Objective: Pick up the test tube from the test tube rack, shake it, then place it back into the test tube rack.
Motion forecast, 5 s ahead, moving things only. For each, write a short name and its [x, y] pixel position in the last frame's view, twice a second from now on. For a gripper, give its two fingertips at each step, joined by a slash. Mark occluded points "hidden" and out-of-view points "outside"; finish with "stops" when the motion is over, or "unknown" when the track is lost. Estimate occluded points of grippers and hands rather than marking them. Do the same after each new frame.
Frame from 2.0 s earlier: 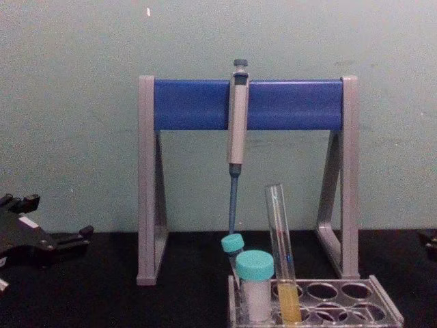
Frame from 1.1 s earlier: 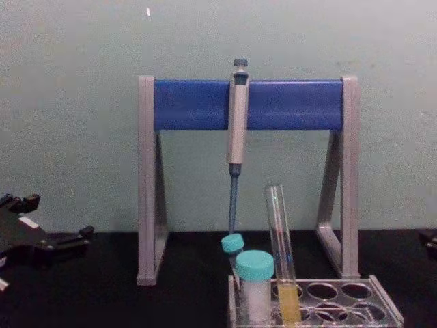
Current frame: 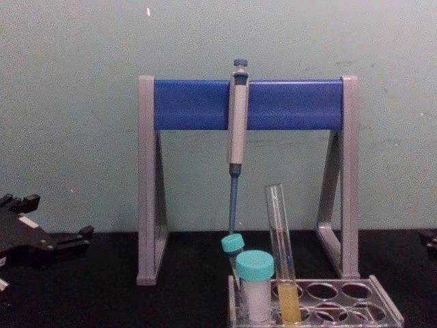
robot's right gripper: [425, 235]/outside [425, 235]/outside [422, 231]/outside [377, 226]/[427, 202] [314, 247]/[359, 222] [279, 252]/[321, 225] [261, 247]/[302, 220] [255, 249]/[296, 223] [257, 248]/[295, 223] [267, 240]/[286, 228] [274, 237]/[284, 231]

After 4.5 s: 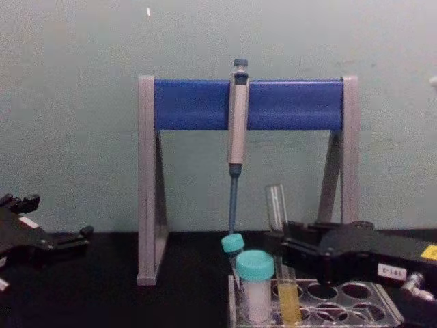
glass test tube with yellow liquid: [285, 271] [285, 264] [286, 256] [289, 241] [300, 195] [310, 165] [322, 160] [333, 155] [337, 162] [296, 160] [305, 152]
robot's right gripper: [267, 240]/[286, 228] [274, 237]/[284, 231] [274, 237]/[284, 231] [278, 209]/[288, 204] [287, 157]/[297, 152] [308, 118]/[318, 114] [309, 115]/[319, 111] [320, 115]/[330, 111] [338, 126]/[349, 121] [287, 120]/[298, 116] [299, 116]/[309, 112]

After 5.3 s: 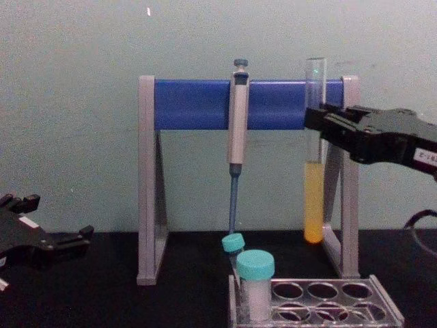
glass test tube with yellow liquid: [315, 150] [345, 159] [333, 152] [321, 145] [312, 139] [343, 142] [328, 154] [321, 142] [316, 133] [316, 133] [313, 140]
robot's right gripper: [310, 114]/[320, 110] [341, 119]/[352, 115] [291, 115]/[302, 111] [300, 102]/[310, 98] [308, 102]/[319, 98] [340, 104]/[351, 100] [327, 113]/[337, 109] [298, 99]/[309, 96] [313, 96]/[324, 92] [314, 96]/[324, 93] [311, 98]/[321, 95]

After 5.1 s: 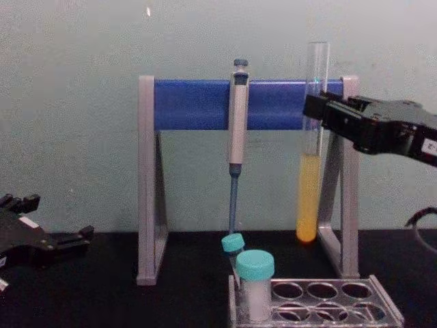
glass test tube with yellow liquid: [312, 142] [308, 174] [304, 202] [300, 217] [295, 230] [292, 246] [292, 261] [291, 269] stops
robot's right gripper: [310, 101]/[320, 98] [306, 128]/[316, 125] [301, 159]/[311, 156] [295, 175]/[306, 171] [290, 185]/[301, 181] [287, 206]/[297, 202] [288, 226]/[298, 221] [286, 237]/[296, 233] [284, 238]/[297, 232] [272, 242]/[305, 227] [267, 245]/[311, 225]

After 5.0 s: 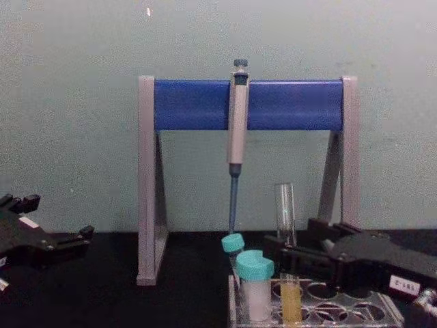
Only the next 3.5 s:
robot's right gripper: [267, 245]/[311, 225] [269, 174]/[313, 154] [330, 93]/[382, 78] [390, 140]/outside [393, 222]/outside [391, 273]/outside [390, 284]/outside [389, 284]/outside

